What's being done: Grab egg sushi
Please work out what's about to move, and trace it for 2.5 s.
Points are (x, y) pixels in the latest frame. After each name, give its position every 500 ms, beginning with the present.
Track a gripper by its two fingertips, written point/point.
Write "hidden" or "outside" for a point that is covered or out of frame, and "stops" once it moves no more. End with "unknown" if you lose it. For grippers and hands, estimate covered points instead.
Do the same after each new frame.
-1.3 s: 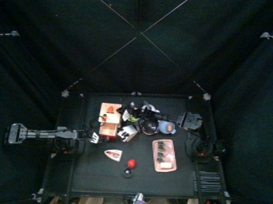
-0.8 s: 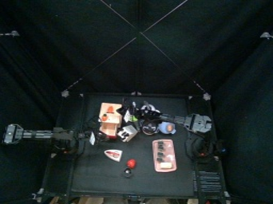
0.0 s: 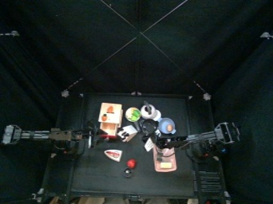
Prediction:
robot's right gripper: (140, 141)/(141, 140) (160, 160)/(161, 160) (166, 167)/(170, 160) (165, 171)/(169, 161) stops

